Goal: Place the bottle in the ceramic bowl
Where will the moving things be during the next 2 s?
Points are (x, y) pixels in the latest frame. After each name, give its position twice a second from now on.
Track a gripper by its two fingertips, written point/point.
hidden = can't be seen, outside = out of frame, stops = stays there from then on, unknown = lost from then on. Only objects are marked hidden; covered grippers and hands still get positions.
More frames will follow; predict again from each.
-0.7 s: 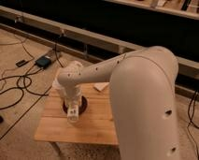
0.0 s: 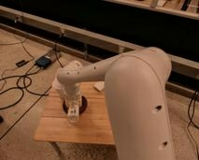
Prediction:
robot's right gripper: (69, 107)/(82, 106) (67, 108)/(85, 106) (67, 109)/(85, 106) (68, 107)/(86, 104) (74, 99)/(93, 98)

